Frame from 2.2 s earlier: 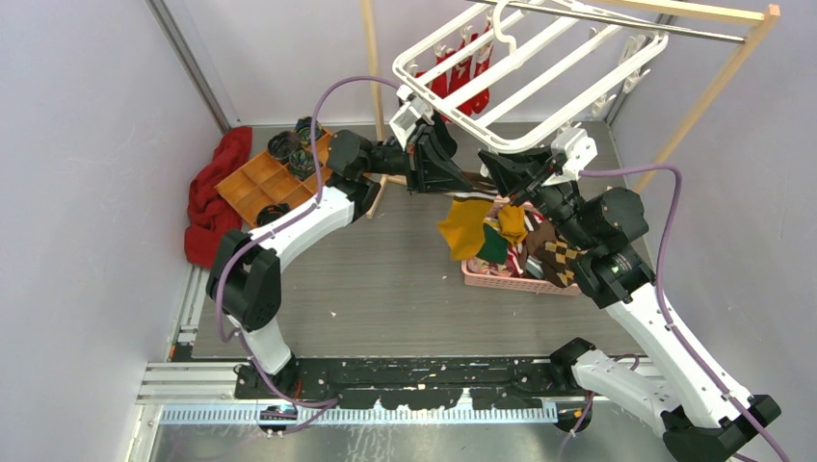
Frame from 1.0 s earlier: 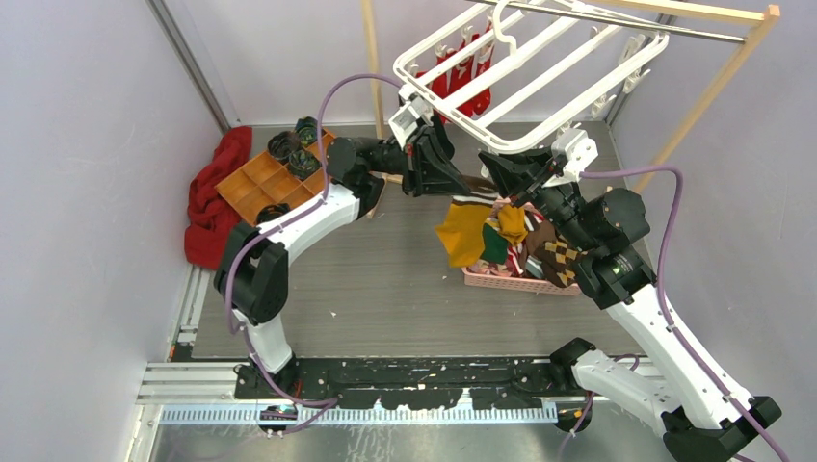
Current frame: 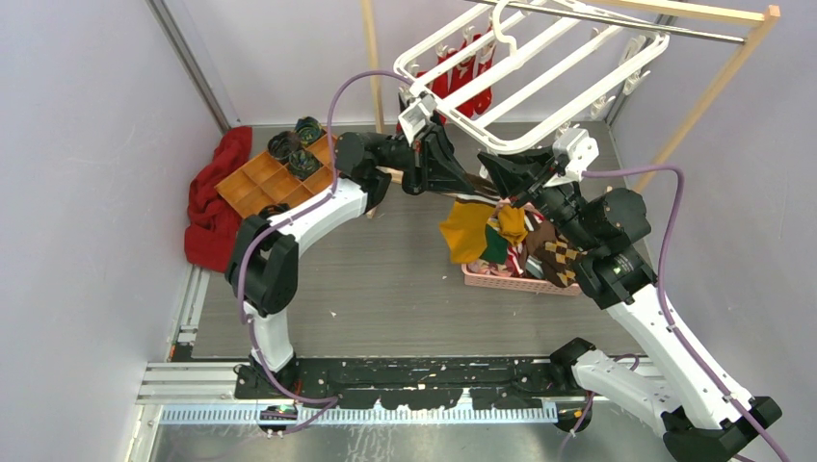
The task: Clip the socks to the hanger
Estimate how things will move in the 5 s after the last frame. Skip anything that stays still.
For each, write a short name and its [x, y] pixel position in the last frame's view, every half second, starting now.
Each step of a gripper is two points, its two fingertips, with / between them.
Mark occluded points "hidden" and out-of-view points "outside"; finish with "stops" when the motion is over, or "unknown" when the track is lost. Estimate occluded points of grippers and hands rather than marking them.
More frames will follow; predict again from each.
mustard sock with striped cuff: [467, 225] [468, 223] [468, 222] [468, 221] [469, 220] [470, 218] [472, 216] [459, 198] [450, 190] [443, 182] [436, 176]
robot's left gripper: [476, 187]/[476, 188] [477, 188]/[476, 189] [477, 186]/[476, 186] [477, 183]/[477, 184] [477, 182]/[476, 183] [478, 178]/[477, 179] [478, 177]/[477, 178] [466, 160]/[465, 161] [452, 153]/[452, 154] [439, 143]/[439, 144] [431, 132]/[431, 133]
robot's right gripper: [480, 152]/[487, 146] [480, 152]/[486, 147] [480, 153]/[486, 147] [479, 153]/[486, 147] [479, 153]/[485, 147] [480, 153]/[486, 148] [472, 163]/[490, 145] [476, 209]/[506, 167] [498, 247]/[525, 205] [515, 269]/[544, 240] [515, 255]/[536, 240]

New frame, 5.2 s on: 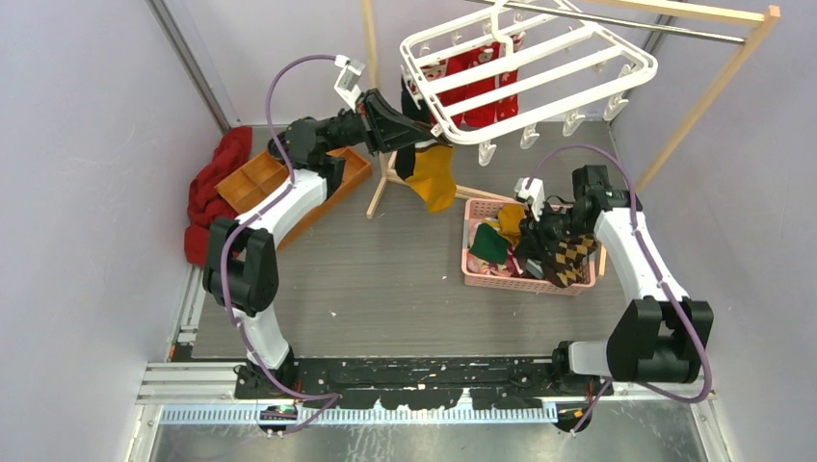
mustard sock with striped cuff: [433, 172] [431, 171] [432, 170] [433, 170] [433, 170] [434, 171] [432, 169] [458, 197] [465, 194] [454, 181] [451, 177]
mustard sock with striped cuff: [512, 225] [511, 225] [511, 225] [508, 223] [506, 222] [499, 219] [480, 189] [481, 184] [478, 182] [477, 173] [482, 174]
robot's left gripper: [429, 131]/[429, 131] [429, 127]/[429, 128] [430, 126]/[429, 127] [430, 126]/[429, 127] [429, 126]/[429, 126] [429, 126]/[429, 127] [429, 123]/[428, 126] [401, 137]/[404, 150] [461, 212]/[467, 245] [508, 225]/[521, 257] [468, 185]/[490, 209]
robot's right gripper: [514, 254]/[519, 241] [511, 249]/[514, 228] [511, 233]/[512, 231] [516, 221]/[516, 221] [520, 213]/[520, 213] [515, 219]/[515, 219] [494, 175]/[494, 175] [487, 163]/[487, 163] [486, 164]/[486, 164] [485, 168]/[485, 168] [500, 171]/[500, 171]

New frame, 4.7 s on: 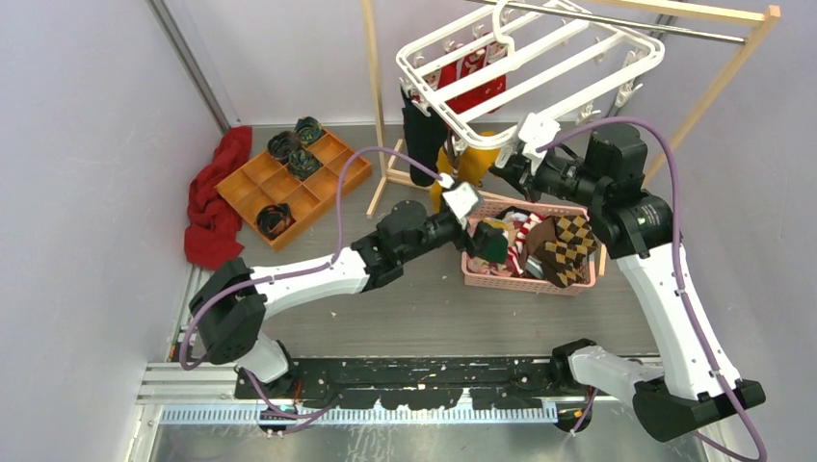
mustard sock with striped cuff: [448, 175] [453, 179] [460, 182] [469, 183] [473, 185] [474, 187] [475, 191] [486, 204] [490, 202] [501, 201] [513, 199]
mustard sock with striped cuff: [476, 167] [487, 181] [491, 188] [491, 187] [491, 185] [489, 191] [479, 221] [475, 246] [470, 255] [473, 264] [477, 269]
white clip hanger: [527, 65] [527, 65] [526, 65] [525, 64] [524, 62] [523, 61] [523, 60] [522, 59] [522, 57] [519, 54] [518, 51]
robot's left gripper: [484, 201]/[503, 228] [469, 185]/[489, 211] [486, 200]/[498, 229] [481, 198]/[495, 223] [490, 196]/[500, 214] [498, 198]/[499, 200] [493, 214]/[493, 214] [478, 258]/[479, 257] [472, 276]/[473, 274] [479, 278]/[480, 276] [485, 276]/[486, 275]
robot's right gripper: [490, 167]/[490, 167] [503, 179]/[503, 179] [501, 184]/[501, 184] [500, 179]/[500, 179] [499, 176]/[499, 176] [500, 175]/[500, 175] [516, 201]/[525, 193] [512, 272]/[535, 230] [496, 296]/[499, 247] [493, 288]/[493, 248] [487, 279]/[486, 266]

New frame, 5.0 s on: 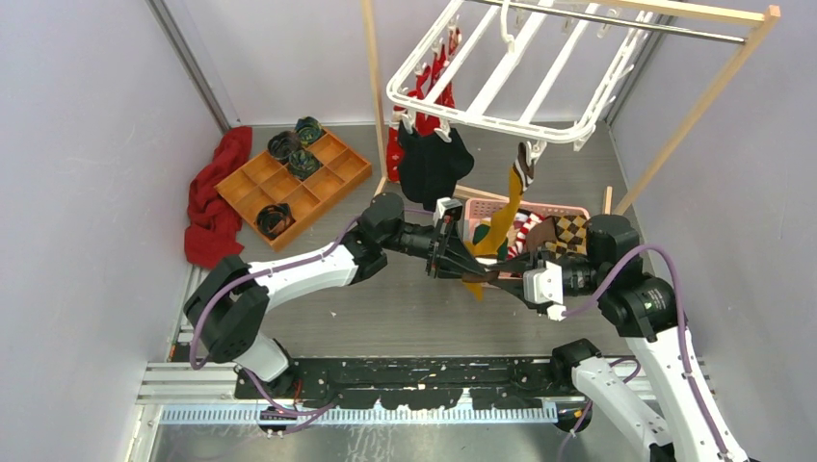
mustard sock with striped cuff: [513, 199] [523, 197] [536, 198] [540, 194] [541, 190] [538, 189] [538, 190] [540, 191] [536, 193] [536, 194] [529, 195]
mustard sock with striped cuff: [477, 269] [477, 291] [476, 286] [475, 287] [474, 289] [472, 289] [469, 284] [468, 278] stops
robot's left gripper: [485, 276]/[486, 275] [481, 281]/[484, 266] [425, 266]/[421, 292] [445, 259]/[453, 299] [456, 236]/[467, 270] [471, 240]/[476, 260] [476, 260]/[476, 261] [473, 251]/[473, 252] [480, 241]/[480, 242] [481, 245]/[482, 246] [482, 250]/[482, 251]
robot's right gripper: [487, 279]/[486, 267] [491, 267]/[491, 266] [493, 262]/[493, 261] [488, 262]/[488, 261] [487, 265]/[487, 264] [486, 266]/[486, 265] [487, 264]/[487, 263] [487, 277]/[494, 234] [487, 258]/[495, 226] [493, 231]/[498, 219] [488, 243]/[490, 234]

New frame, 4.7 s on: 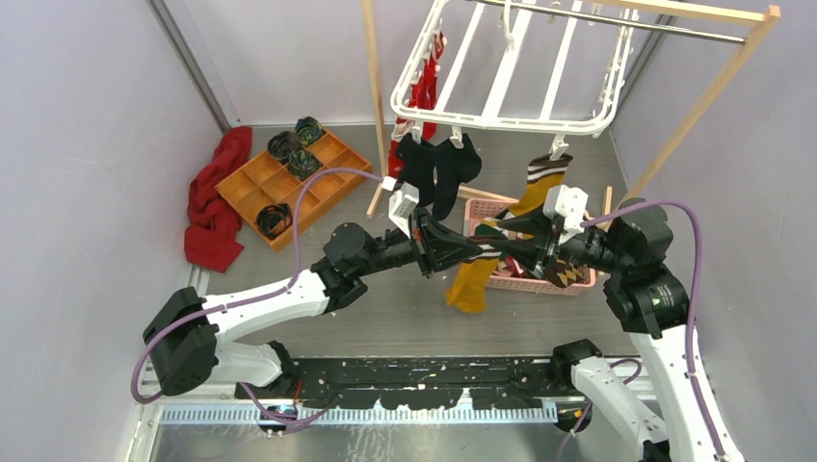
mustard sock with striped cuff: [472, 277] [474, 274] [475, 277] [474, 281] [474, 280] [471, 278] [470, 275] [467, 277] [477, 278] [523, 269] [558, 258]
robot's left gripper: [481, 246]/[482, 247] [482, 250]/[482, 251] [472, 242]/[474, 258] [476, 242]/[477, 259] [478, 242]/[478, 259] [481, 239]/[481, 254] [479, 244]/[479, 245] [459, 251]/[459, 253] [484, 243]/[484, 245] [554, 241]/[554, 242] [582, 217]/[582, 219]
robot's right gripper: [490, 239]/[496, 222] [490, 240]/[490, 238] [489, 247]/[490, 245] [489, 248]/[489, 246] [489, 246]/[489, 245] [487, 242]/[487, 241] [488, 243]/[489, 237] [518, 214]/[535, 192] [571, 162]/[587, 151] [615, 151]/[637, 145] [619, 143]/[655, 130]

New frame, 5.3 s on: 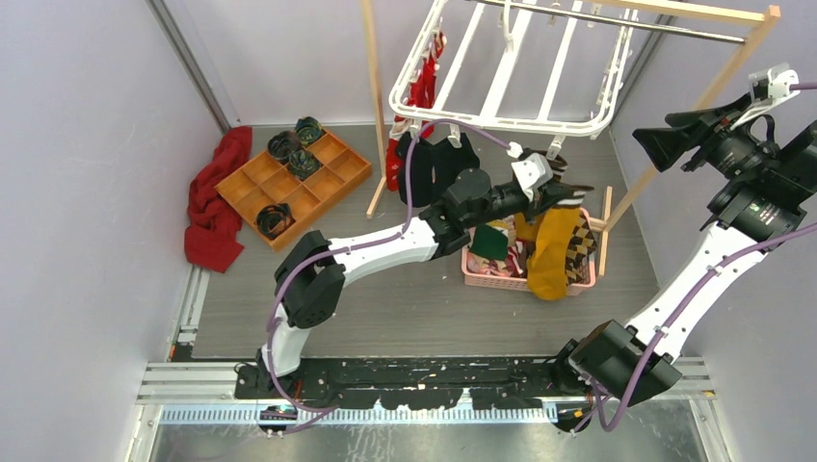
mustard sock with striped cuff: [535, 199] [527, 189] [499, 172] [471, 166] [441, 163] [437, 155] [443, 152] [456, 155] [455, 156] stops
mustard sock with striped cuff: [553, 243] [525, 233] [488, 210] [468, 195] [450, 183] [423, 165] [421, 160] [433, 163] stops
white clip hanger: [513, 46] [513, 46] [515, 48] [519, 55] [524, 65] stops
robot's left gripper: [572, 188]/[573, 189] [517, 175]/[518, 176] [476, 148]/[477, 149] [445, 136]/[446, 137] [428, 129]/[429, 129] [424, 128]/[425, 128] [431, 125]/[431, 125] [436, 122]/[436, 122] [439, 121]/[440, 122] stops
robot's right gripper: [637, 130]/[666, 116] [614, 140]/[634, 120] [595, 141]/[611, 119] [586, 156]/[601, 136] [570, 177]/[579, 164] [537, 194]/[535, 175] [533, 226]/[541, 191] [546, 195]/[553, 171] [595, 176]/[608, 168] [610, 127]/[620, 97] outside

